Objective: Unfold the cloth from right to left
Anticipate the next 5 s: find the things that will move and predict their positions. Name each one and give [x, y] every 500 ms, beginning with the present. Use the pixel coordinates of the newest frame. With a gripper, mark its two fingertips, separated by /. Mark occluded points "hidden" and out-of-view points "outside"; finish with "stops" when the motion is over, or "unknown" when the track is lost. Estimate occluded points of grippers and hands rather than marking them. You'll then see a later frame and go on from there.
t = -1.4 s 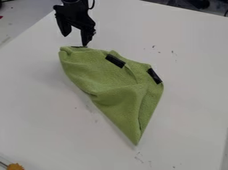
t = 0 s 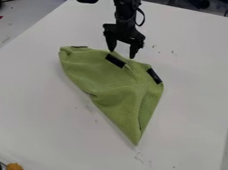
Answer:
green cloth with black tape: [115, 84] [114, 88] [114, 89] [113, 89] [113, 88] [112, 88] [110, 87] [108, 86] stops
black robot gripper: [112, 51]/[131, 58] [103, 53]/[124, 60] [105, 55]/[127, 62] [107, 60]/[125, 66] [109, 65]/[123, 69] [113, 69]/[119, 70] [111, 68]/[116, 68] [100, 56]/[105, 57] [89, 45]/[94, 46] [91, 49]/[98, 50] [99, 55]/[111, 57]

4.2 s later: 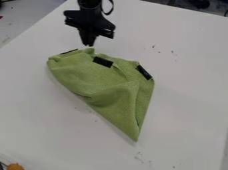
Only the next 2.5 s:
black robot gripper: [85, 45]/[90, 46] [94, 51]/[103, 53] [103, 58]/[116, 60] [109, 64]/[127, 66] [107, 68]/[129, 71] [115, 70]/[123, 71]

